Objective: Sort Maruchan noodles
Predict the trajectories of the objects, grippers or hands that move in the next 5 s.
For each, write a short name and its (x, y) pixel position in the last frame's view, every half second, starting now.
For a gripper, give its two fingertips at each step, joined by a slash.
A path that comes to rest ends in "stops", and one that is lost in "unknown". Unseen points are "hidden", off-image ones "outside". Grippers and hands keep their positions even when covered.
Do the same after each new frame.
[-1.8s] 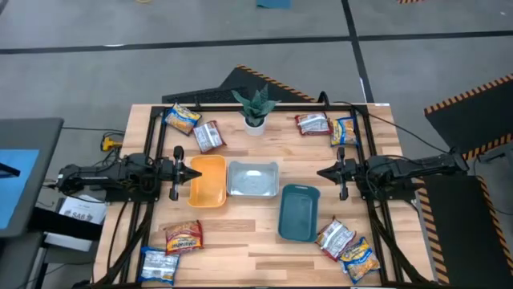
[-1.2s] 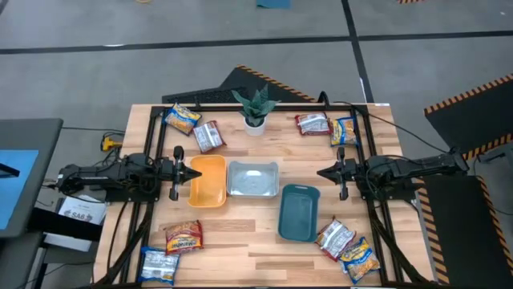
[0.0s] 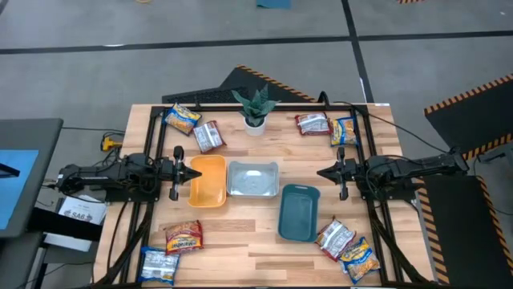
red noodle packet: (313, 124) (313, 124) (313, 124) (313, 124) (313, 124) (313, 124) (313, 124) (313, 124) (313, 123) (313, 123) (305, 149)
robot's right gripper: (317, 174)/(317, 173) (317, 174)/(317, 173) (317, 174)/(317, 173) (317, 174)/(317, 173) (317, 174)/(317, 173) (329, 152)/(329, 151) (308, 119)/(317, 116) (310, 119)/(321, 117) (311, 123)/(321, 121) (314, 122)/(315, 122) (306, 140)/(306, 140)

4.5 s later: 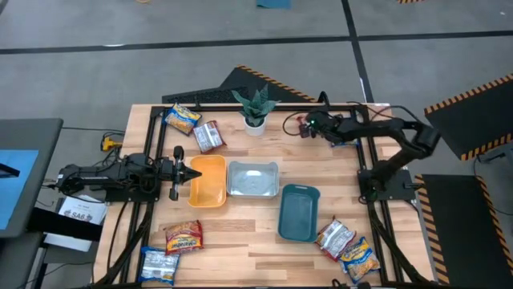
red noodle packet: (313, 123) (305, 149) (303, 175) (302, 200) (300, 219) (296, 211) stops
robot's right gripper: (314, 122)/(315, 122) (306, 140)/(306, 140) (308, 201)/(308, 201) (302, 217)/(302, 217) (302, 213)/(302, 213) (298, 205)/(299, 201) (310, 190)/(314, 179) (312, 157)/(321, 149) (331, 135)/(342, 134) (333, 130)/(343, 131) (337, 132)/(338, 132)

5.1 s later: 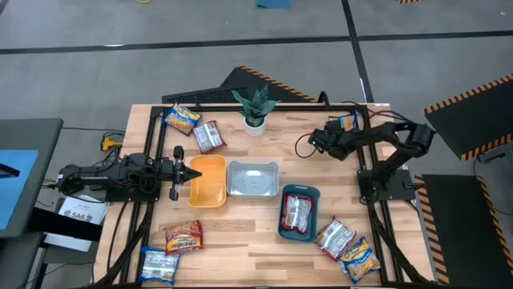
blue and yellow noodle packet: (344, 127) (317, 125) (280, 155) (257, 174) (256, 179) stops
robot's left gripper: (202, 175)/(202, 175) (202, 175)/(202, 175) (202, 175)/(202, 175) (202, 175)/(202, 175) (202, 175)/(202, 175) (202, 175)/(202, 175) (197, 160)/(197, 160) (198, 138)/(200, 140) (198, 129)/(205, 132) (206, 133)/(213, 135) (208, 131)/(208, 132)
robot's right gripper: (337, 132)/(337, 132) (314, 127)/(315, 127) (269, 175)/(269, 175) (260, 177)/(260, 175) (260, 175)/(261, 167) (275, 165)/(280, 152) (291, 154)/(298, 143) stops

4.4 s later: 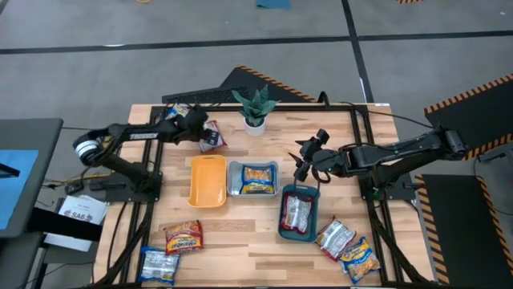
red noodle packet: (209, 136) (211, 140) (212, 144) (214, 149) (208, 182) stops
robot's left gripper: (204, 132)/(211, 134) (208, 132)/(209, 133) (206, 120)/(206, 120) (212, 146)/(212, 146) (206, 179)/(206, 179) (206, 172)/(209, 177) (199, 156)/(203, 161) (184, 128)/(189, 131) (185, 122)/(190, 123) (187, 125)/(189, 126) (191, 123)/(191, 123)

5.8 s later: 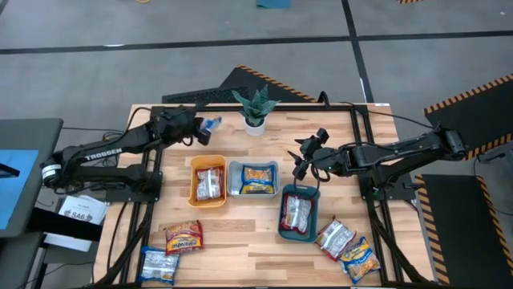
blue and yellow noodle packet: (206, 125) (211, 133) (216, 140) (218, 141) (218, 139) (215, 136) (224, 132) (243, 169) (244, 178) stops
robot's left gripper: (204, 118)/(204, 118) (217, 124)/(217, 124) (215, 123)/(218, 126) (214, 131)/(220, 136) (215, 134)/(220, 138) (214, 125)/(214, 125) (222, 124)/(222, 124) (243, 160)/(243, 160) (246, 171)/(246, 171) (241, 169)/(241, 172) (233, 156)/(235, 164)

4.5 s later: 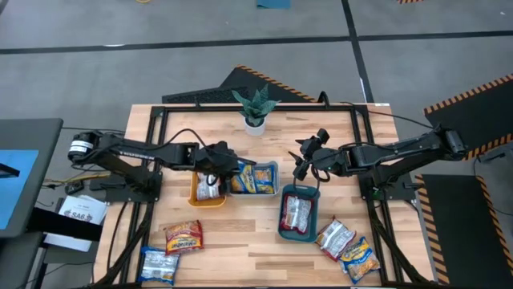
red noodle packet: (336, 238) (336, 238) (336, 238) (336, 238) (336, 238) (336, 238) (336, 240) (338, 241) (328, 227) (306, 215) (297, 210)
robot's left gripper: (241, 169)/(241, 172) (233, 156)/(235, 164) (214, 168)/(214, 176) stops
robot's right gripper: (289, 151)/(296, 140) (289, 152)/(297, 141) (289, 152)/(297, 141) (306, 197)/(308, 185) (339, 228)/(345, 218) (339, 233)/(346, 223) (338, 234)/(344, 225) (344, 230)/(344, 229) (340, 216)/(340, 216) (311, 198)/(311, 198) (308, 204)/(309, 203)

